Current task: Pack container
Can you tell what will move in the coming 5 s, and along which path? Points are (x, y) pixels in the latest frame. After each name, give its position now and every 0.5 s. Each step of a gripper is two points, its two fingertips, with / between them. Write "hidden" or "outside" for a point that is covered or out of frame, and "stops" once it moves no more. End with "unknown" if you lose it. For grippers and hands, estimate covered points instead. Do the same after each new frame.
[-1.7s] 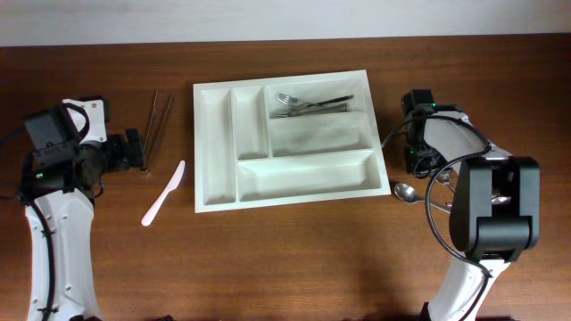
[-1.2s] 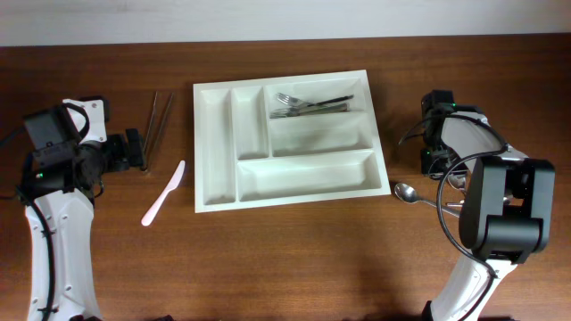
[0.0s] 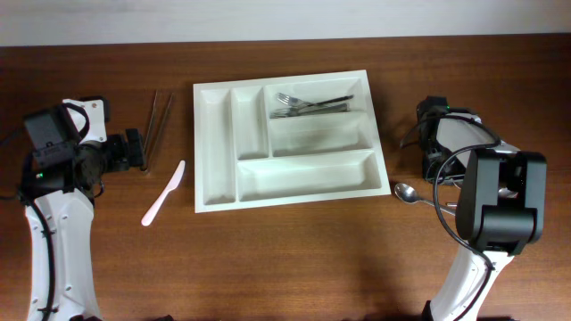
large metal spoon: (480, 179) (480, 179) (480, 178) hidden hidden (337, 113) hidden hidden (310, 135) stops
robot's right gripper: (453, 184)/(462, 183) (457, 177)/(465, 176) (461, 176)/(462, 176) (466, 177)/(466, 177) (442, 108)/(442, 108) (321, 100)/(321, 100) (310, 129)/(310, 129) (301, 138)/(305, 130) (362, 98)/(381, 88) (424, 137)/(440, 140) (415, 156)/(430, 158)

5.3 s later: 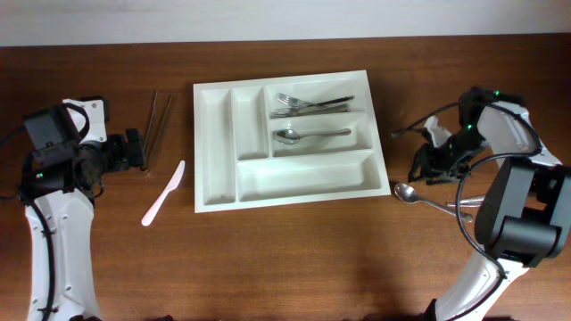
large metal spoon: (428, 202) (428, 202) (428, 201) (428, 200) (428, 200) (428, 200) (428, 200) (428, 200) (428, 200) (428, 197) (427, 187)
robot's right gripper: (410, 181)/(425, 183) (405, 192)/(420, 194) (408, 186)/(422, 187) (418, 163)/(431, 165) (421, 176)/(432, 179) (396, 184)/(408, 185) (418, 178)/(445, 177) (419, 202)/(435, 205) (412, 200)/(425, 203) (410, 186)/(423, 190) (420, 171)/(432, 176)

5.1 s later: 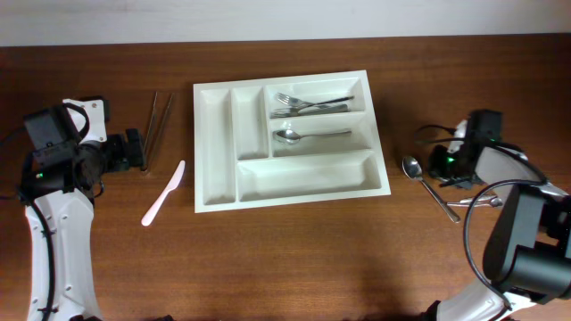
large metal spoon: (427, 185) (427, 185) (427, 185) (427, 184) (433, 180) (448, 173) (449, 172) (449, 172) (449, 172) (442, 169) (429, 160)
robot's right gripper: (429, 170)/(441, 175) (429, 177)/(440, 182) (419, 174)/(429, 179) (402, 175)/(414, 179) (404, 164)/(417, 168) (427, 160)/(440, 165) (434, 141)/(449, 150) (458, 143)/(474, 154) (451, 141)/(464, 149) (443, 148)/(449, 152) (445, 151)/(445, 151)

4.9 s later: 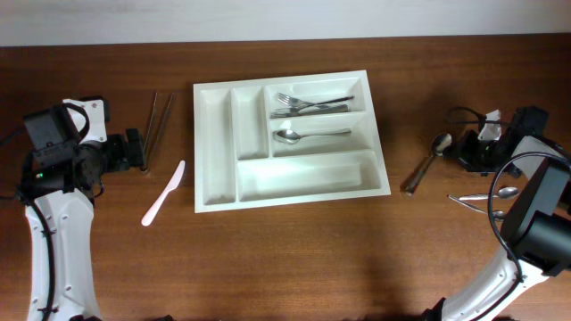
large metal spoon: (429, 161) (430, 156) (442, 157) (444, 157) (444, 157) (428, 147) (408, 134) (388, 121) (354, 122) (324, 128) (322, 139)
robot's right gripper: (445, 151)/(445, 151) (446, 146)/(446, 146) (463, 150)/(463, 150) (460, 141)/(468, 148) (461, 139)/(468, 144) (454, 142)/(454, 142) (482, 118)/(482, 119) (426, 107)/(426, 107) (369, 117)/(369, 117) (353, 120)/(354, 121) (388, 97)/(393, 105)

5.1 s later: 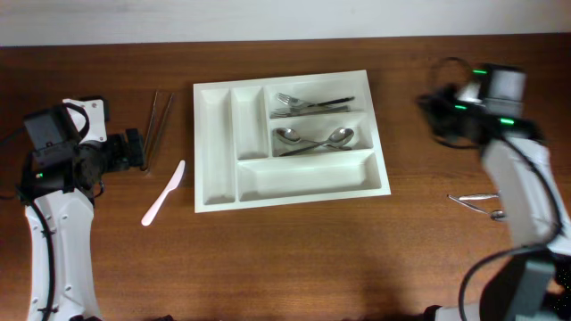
small metal teaspoon: (492, 194) (492, 194) (492, 194) (492, 194) (494, 194) (479, 174) (461, 149) (391, 141) (306, 142) (277, 138) (269, 142)
robot's right gripper: (419, 101)/(424, 110) (511, 171)/(520, 191) (528, 197)/(537, 217) (509, 194)/(515, 205) (513, 190)/(516, 196) (509, 186)/(509, 186) (503, 151)/(503, 151) (399, 138)/(399, 138) (313, 113)/(313, 113) (292, 113)/(292, 113) (273, 119)/(273, 119)

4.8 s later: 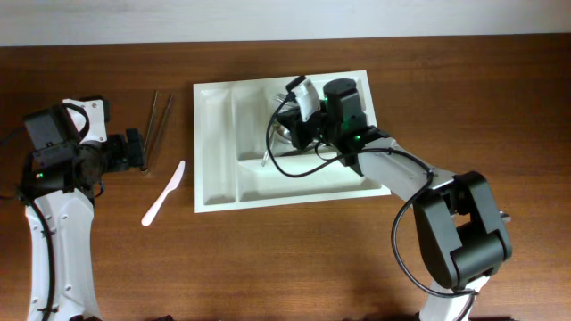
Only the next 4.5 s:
small metal teaspoon: (272, 143) (264, 138) (256, 127) (259, 130) (250, 131) (244, 131) stops
robot's right gripper: (279, 117)/(279, 117) (270, 112)/(270, 112) (269, 104)/(269, 104) (274, 112)/(274, 112) (267, 128)/(279, 121) (424, 85)/(441, 89) (498, 174)/(508, 193) (514, 221)/(522, 244) (506, 217)/(513, 233) (504, 215)/(506, 220)

